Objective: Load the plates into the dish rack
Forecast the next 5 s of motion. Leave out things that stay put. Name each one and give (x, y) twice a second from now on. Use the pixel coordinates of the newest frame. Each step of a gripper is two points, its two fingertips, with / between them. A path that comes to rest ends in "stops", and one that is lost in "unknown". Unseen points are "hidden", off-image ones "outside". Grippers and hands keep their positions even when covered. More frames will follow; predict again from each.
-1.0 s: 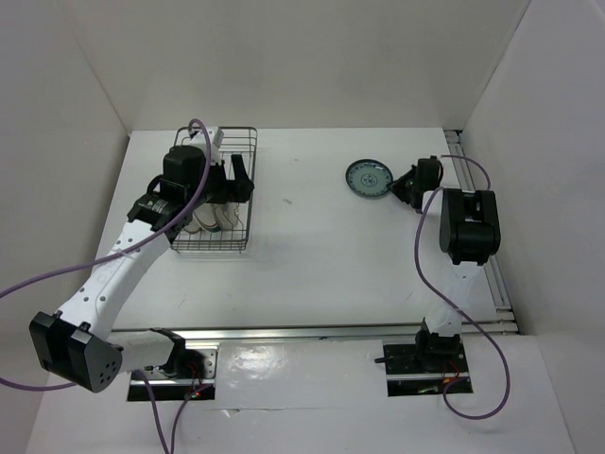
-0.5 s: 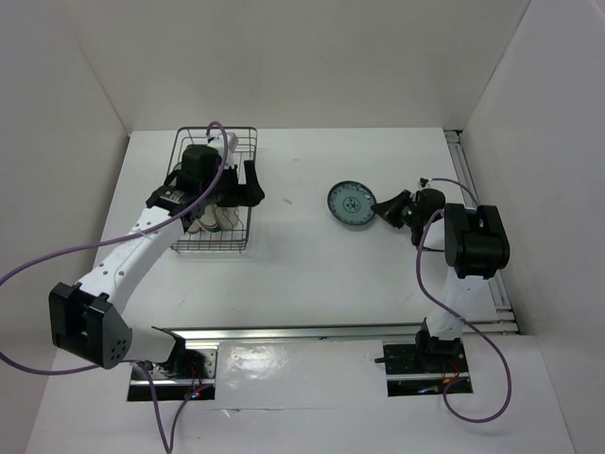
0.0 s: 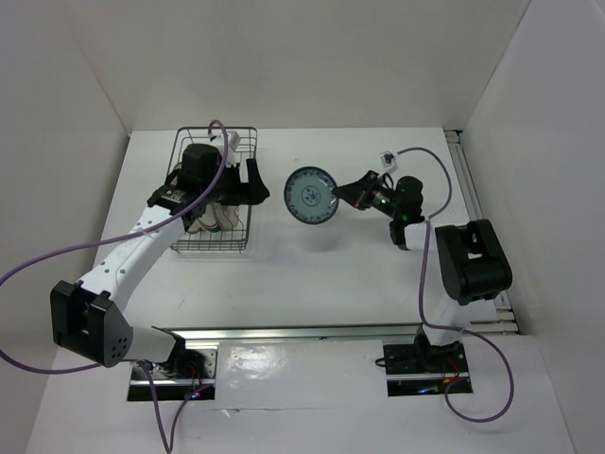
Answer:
blue patterned plate: (311, 195) (290, 199) (286, 197) (282, 199) (260, 196) (219, 180) (212, 179) (218, 183) (222, 186) (224, 189) (226, 190)
robot's left gripper: (240, 192)/(268, 192) (247, 193)/(270, 193) (251, 193)/(269, 194) (265, 192)/(265, 192) (247, 191)/(247, 191) (198, 177)/(198, 177) (195, 175)/(195, 175) (204, 177)/(204, 177) (208, 181)/(208, 181) stops
robot's right gripper: (334, 189)/(334, 189) (311, 190)/(311, 190) (309, 187)/(309, 187) (301, 190)/(306, 189) (300, 191)/(318, 188) (314, 201)/(337, 198) (317, 201)/(341, 197) (326, 203)/(350, 199) (330, 204)/(353, 200) stops

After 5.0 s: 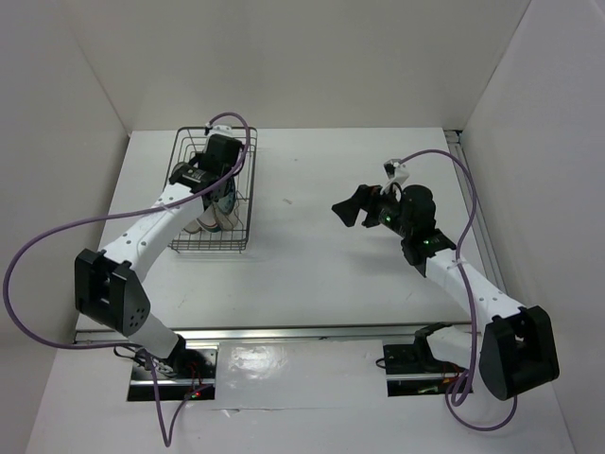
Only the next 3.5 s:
blue patterned plate: (226, 190) (227, 192) (230, 198) (233, 204) stops
robot's left gripper: (212, 182)/(212, 182) (213, 183)/(213, 183) (215, 187)/(221, 188) (208, 187)/(231, 190) (199, 170)/(236, 169) (169, 204)/(206, 201) (168, 217)/(204, 213) (169, 215)/(205, 211)
robot's right gripper: (334, 206)/(357, 202) (335, 206)/(358, 202) (335, 208)/(358, 204) (335, 207)/(358, 203) (358, 158)/(391, 160) (390, 172)/(429, 178) (394, 181)/(434, 186) (396, 180)/(437, 186)

